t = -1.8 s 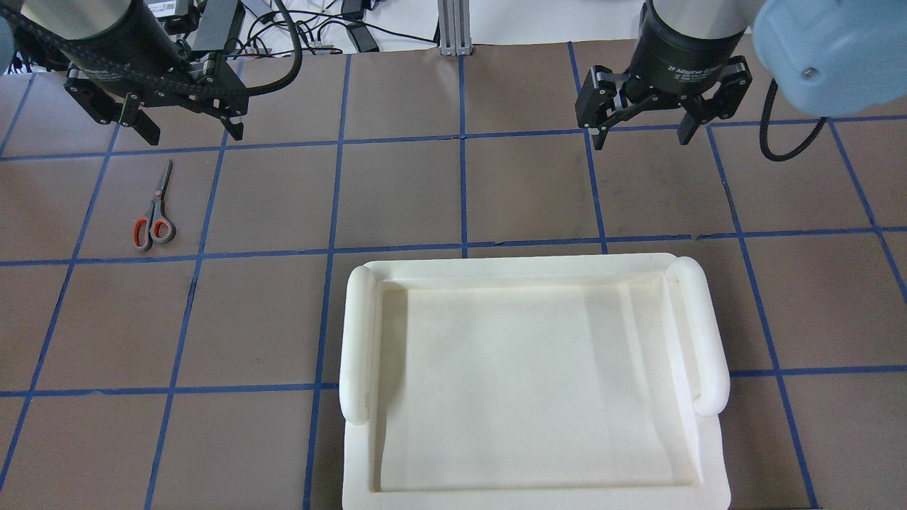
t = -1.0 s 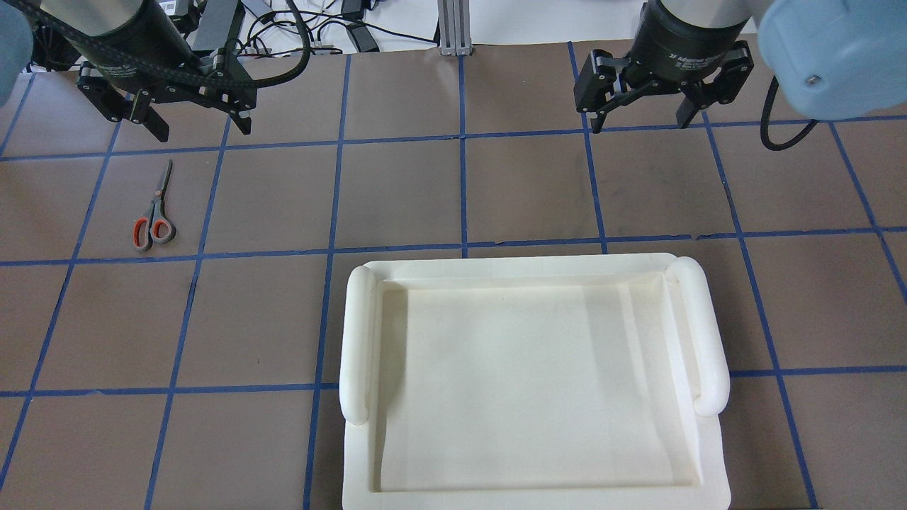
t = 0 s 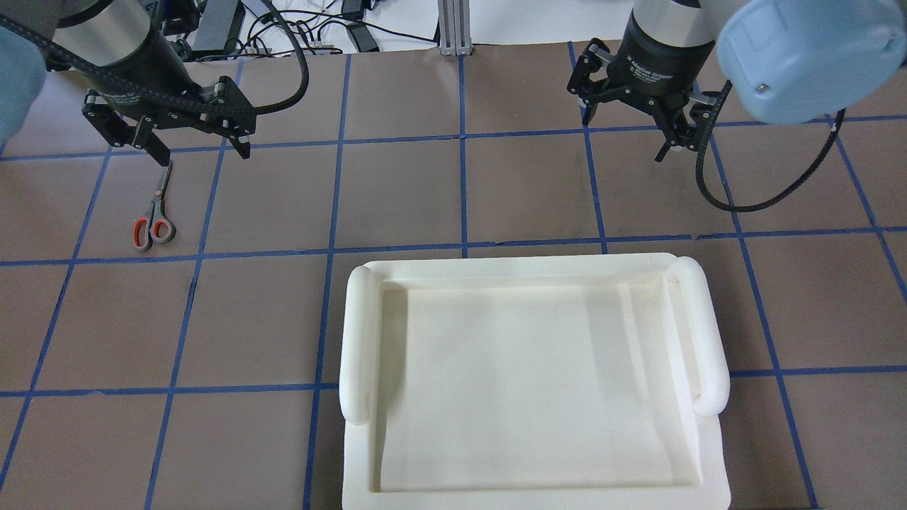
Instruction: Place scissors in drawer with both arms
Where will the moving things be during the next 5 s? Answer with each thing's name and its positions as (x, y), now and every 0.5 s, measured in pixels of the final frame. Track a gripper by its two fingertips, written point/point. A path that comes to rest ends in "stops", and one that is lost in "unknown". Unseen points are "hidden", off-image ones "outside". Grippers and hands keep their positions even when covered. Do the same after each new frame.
robot's left gripper: (172, 160)/(246, 153) (163, 183)/(228, 173) (157, 186)/(213, 176) (145, 194)/(196, 184) (130, 207)/(177, 203) (132, 205)/(176, 205) (136, 202)/(177, 202) (143, 203)/(178, 203) stops
robot's right gripper: (591, 121)/(657, 154) (546, 137)/(595, 181) (512, 170)/(546, 215) (501, 188)/(526, 235) (494, 202)/(514, 249) (492, 212)/(510, 256) (493, 225)/(511, 268) (491, 233)/(509, 276) (490, 241)/(507, 282) stops

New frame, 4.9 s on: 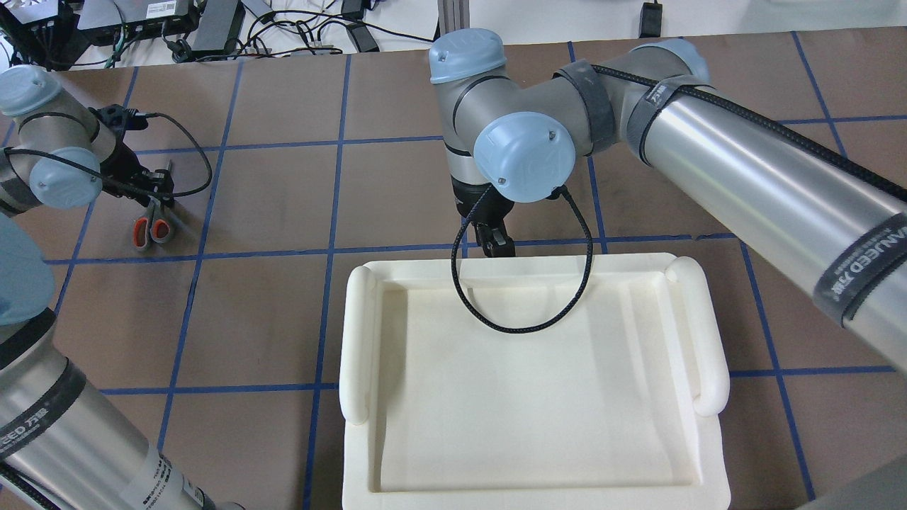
scissors with orange-grey handles: (156, 214) (154, 212) (153, 210) (149, 195) (144, 179) (136, 161) (177, 140) (235, 119) (227, 128) (224, 147) (220, 152)
wooden drawer with white handle: hidden hidden hidden hidden hidden (506, 313) (504, 303) (502, 290) (501, 279) (505, 271) (505, 263)
robot's left gripper: (150, 203)/(172, 203) (152, 204)/(171, 204) (151, 201)/(165, 201) (149, 189)/(163, 190) (152, 164)/(164, 171) (145, 145)/(156, 156) (175, 121)/(192, 126) (231, 102)/(251, 100) (216, 108)/(240, 103) (218, 133)/(242, 130) (216, 138)/(240, 136)
robot's right gripper: (488, 245)/(505, 286) (488, 246)/(506, 286) (487, 245)/(506, 285) (487, 249)/(506, 288) (485, 235)/(506, 273) (482, 219)/(508, 257) (480, 203)/(506, 240) (477, 192)/(503, 230) (476, 182)/(501, 219) (481, 176)/(508, 212) (481, 168)/(508, 204)

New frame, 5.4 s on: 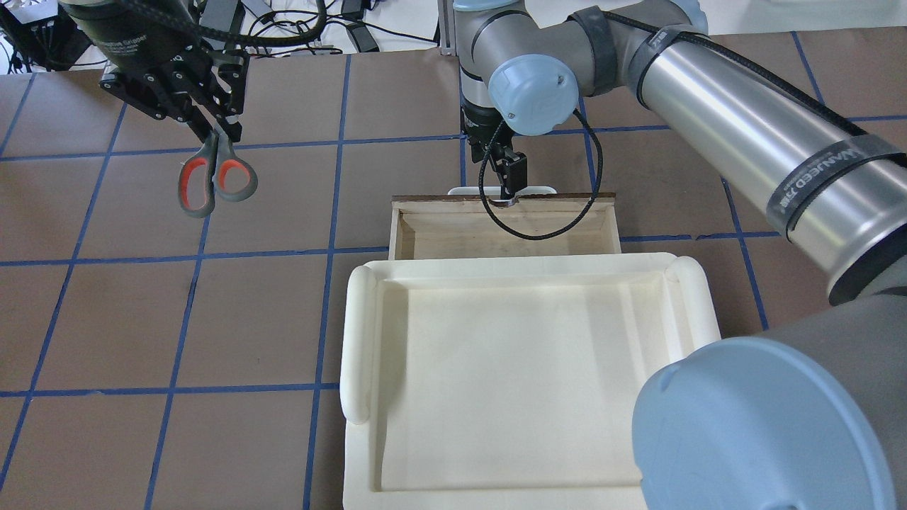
scissors with orange-grey handles: (215, 156) (215, 156) (215, 156) (215, 156) (215, 156) (214, 156) (214, 158) (209, 168) (226, 163) (281, 162) (358, 170)
robot's left gripper: (214, 138)/(238, 136) (213, 139)/(237, 137) (212, 139)/(236, 137) (213, 139)/(237, 137) (212, 139)/(237, 137) (212, 139)/(236, 137) (218, 141)/(241, 142) (226, 153)/(240, 165) (248, 153)/(248, 171) (296, 151)/(294, 169) (376, 158)/(375, 175)
robot's right gripper: (482, 161)/(508, 197) (486, 158)/(513, 192) (485, 154)/(512, 189) (484, 148)/(512, 183) (489, 134)/(520, 169) (513, 106)/(565, 132) (559, 87)/(626, 96) (570, 89)/(641, 93) (582, 89)/(654, 92) (588, 88)/(661, 90) (593, 87)/(666, 89)

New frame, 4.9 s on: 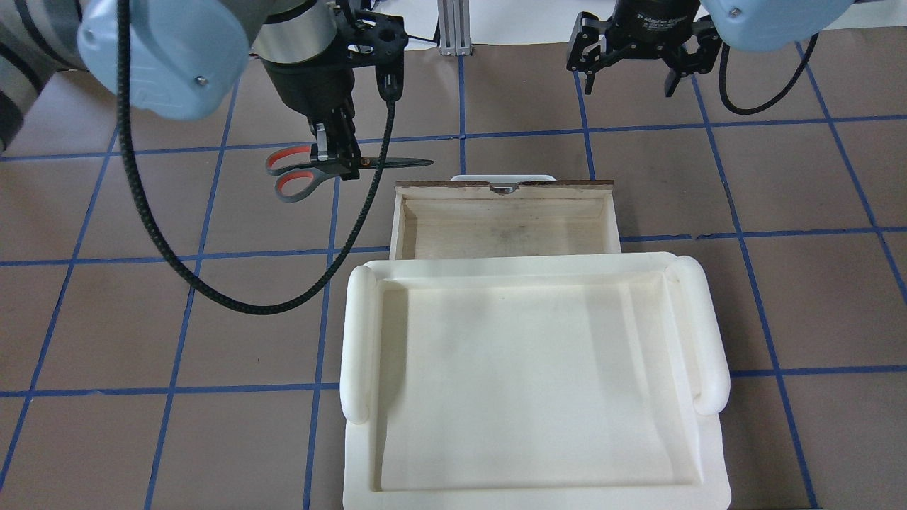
scissors with orange-grey handles: (335, 167) (419, 176) (466, 190) (483, 209) (488, 221) (493, 232) (494, 243) (493, 255) stops
robot's left gripper: (355, 159)/(354, 177) (430, 162)/(430, 178) (484, 180)/(485, 196) (491, 200)/(492, 216) (500, 211)/(501, 226) (507, 226)/(508, 242) (507, 235)/(508, 251) (506, 229)/(507, 259) (505, 210)/(508, 262) (476, 168)/(489, 220) (384, 120)/(427, 159)
robot's right gripper: (591, 87)/(665, 89) (598, 87)/(671, 88) (600, 86)/(674, 87) (601, 85)/(676, 87) (610, 83)/(685, 84) (613, 81)/(687, 82) (617, 83)/(692, 82) (621, 91)/(698, 90) (620, 90)/(699, 87) (606, 100)/(682, 95) (594, 122)/(669, 116)

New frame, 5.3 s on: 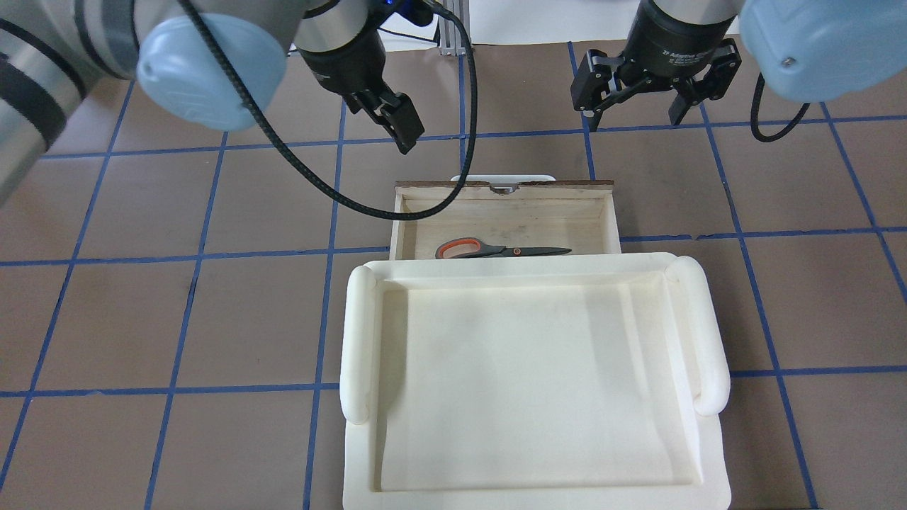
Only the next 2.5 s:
robot's left gripper: (313, 92)/(368, 123) (216, 90)/(294, 96) (198, 115)/(278, 105) (213, 143)/(289, 130) (204, 146)/(282, 138) (199, 142)/(278, 135)
robot's right gripper: (595, 125)/(670, 119) (600, 137)/(678, 131) (602, 140)/(680, 134) (602, 144)/(680, 138) (601, 145)/(679, 139) (600, 151)/(677, 145)

